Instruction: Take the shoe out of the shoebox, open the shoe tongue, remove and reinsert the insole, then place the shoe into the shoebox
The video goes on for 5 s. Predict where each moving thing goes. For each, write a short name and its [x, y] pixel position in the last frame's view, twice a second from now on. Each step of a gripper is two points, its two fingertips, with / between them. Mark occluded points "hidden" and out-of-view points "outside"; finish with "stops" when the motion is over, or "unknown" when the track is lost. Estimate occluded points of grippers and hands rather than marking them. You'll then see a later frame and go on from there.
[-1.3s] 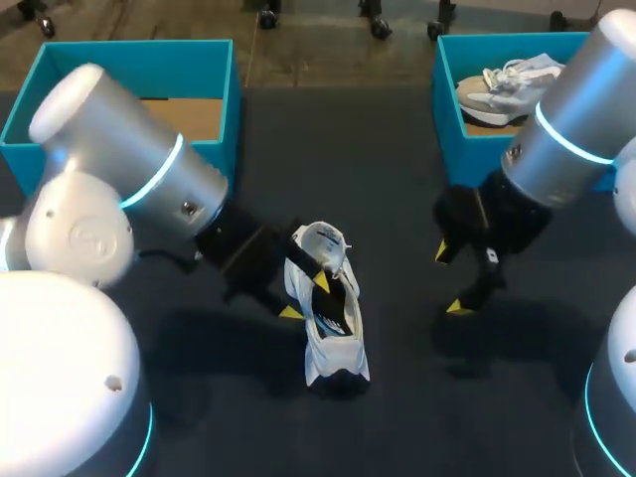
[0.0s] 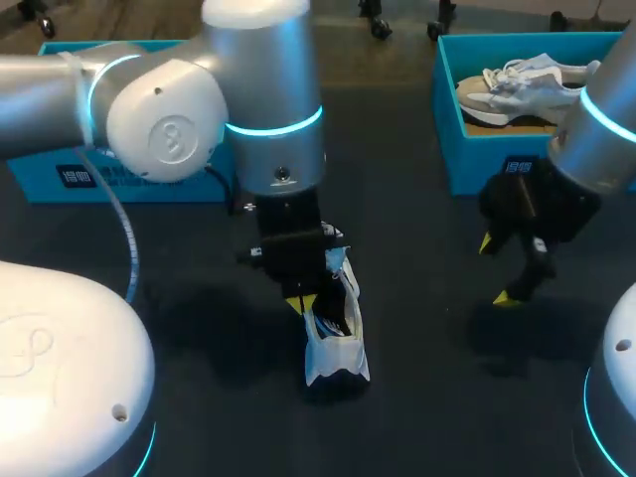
robot's left gripper: [303, 309]/[302, 309] [310, 304]/[309, 304] [318, 307]/[317, 307] [320, 318]/[319, 317] [331, 330]/[330, 330] [324, 321]/[323, 321] [322, 328]/[321, 328] [334, 322]/[333, 322] [325, 311]/[325, 311] [325, 310]/[324, 310] [320, 315]/[320, 315]

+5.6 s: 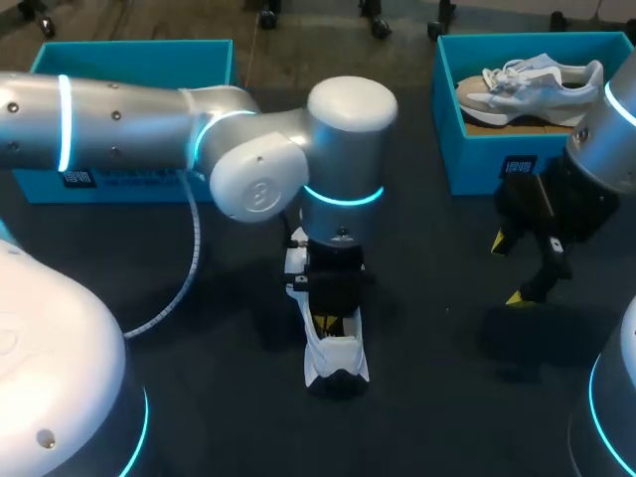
robot's left gripper: [324, 324]/[323, 324] [317, 314]/[317, 314] [310, 310]/[309, 310] [310, 319]/[309, 319] [318, 323]/[317, 323] [319, 322]/[318, 322] [331, 341]/[330, 341] [331, 329]/[330, 329] [333, 312]/[332, 313] [344, 304]/[309, 313] [354, 290]/[301, 304]

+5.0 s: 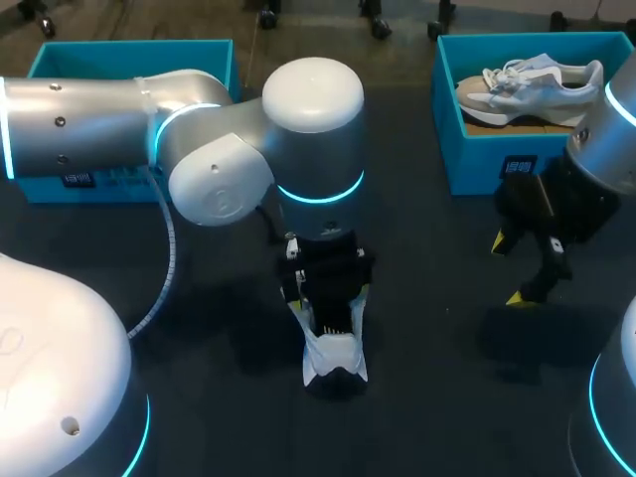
robot's left gripper: [354, 290]/[301, 304] [350, 264]/[299, 280] [345, 233]/[292, 249] [330, 224]/[305, 231] [327, 258]/[308, 262] [332, 260]/[314, 265] [331, 290]/[321, 293] [326, 282]/[299, 293] [342, 278]/[287, 303] [332, 277]/[296, 319] [330, 299]/[322, 348]

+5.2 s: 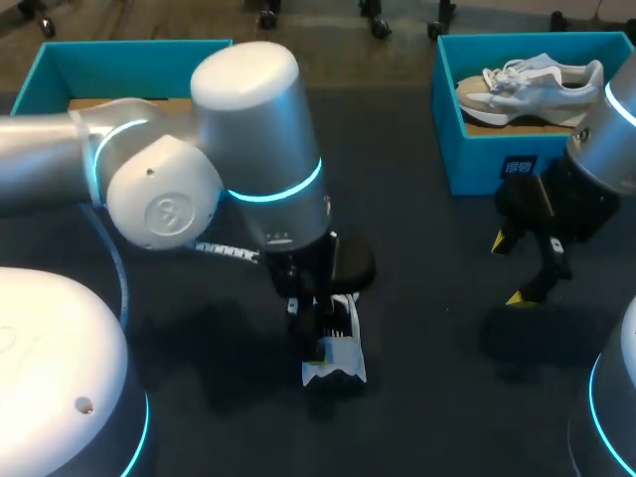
white sneaker with black logo: [327, 308] [327, 308] [330, 307] [337, 297] [340, 249] [319, 177] [290, 120] [282, 106] [224, 66] [161, 40] [159, 38]
robot's left gripper: [326, 312]/[321, 361] [330, 333]/[327, 383] [338, 356]/[338, 390] [341, 371]/[342, 379] [341, 332]/[341, 340] [303, 252]/[301, 259] [264, 176]/[261, 182] [261, 164]/[259, 170] [201, 114]/[198, 119] [132, 74]/[128, 78] [125, 72]/[121, 76]

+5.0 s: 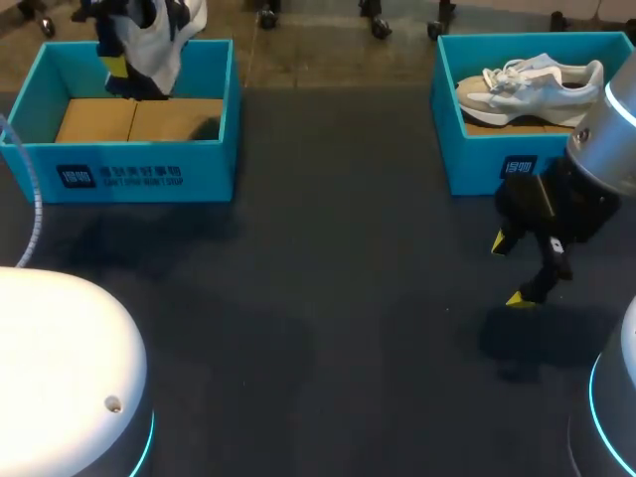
white sneaker with black logo: [159, 38] [119, 23] [91, 17] [99, 23] [106, 29] [110, 36] [121, 66] [128, 93] [123, 98] [133, 110] [135, 122]
robot's left gripper: [125, 72]/[121, 76] [90, 53]/[86, 56] [41, 39]/[34, 42] [21, 38]/[12, 39] [18, 34]/[9, 33] [21, 36]/[12, 34] [39, 65]/[31, 63] [47, 91]/[39, 89] [39, 96]/[31, 95] [55, 112]/[48, 111] [60, 126]/[53, 125]

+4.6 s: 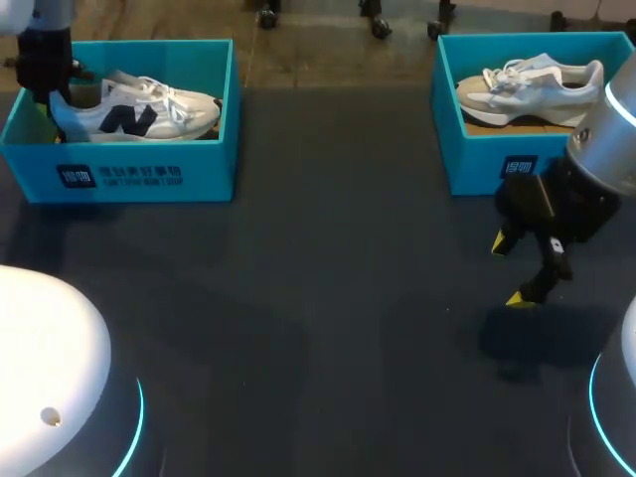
white sneaker with black logo: [136, 113] [134, 124] [134, 134] [135, 138] stops
robot's left gripper: [58, 116]/[50, 115] [59, 128]/[51, 127] [57, 141]/[50, 140] [61, 149]/[54, 148] [77, 142]/[40, 138] [74, 119]/[27, 116] [51, 100]/outside [38, 93]/outside stops
robot's right gripper: [513, 305]/[500, 257] [513, 305]/[500, 257] [513, 305]/[500, 257] [513, 305]/[500, 257] [513, 305]/[500, 257] [513, 305]/[500, 257] [513, 305]/[500, 257] [513, 305]/[500, 257] [522, 231]/[530, 196] [519, 182]/[548, 168] [536, 135]/[577, 132]

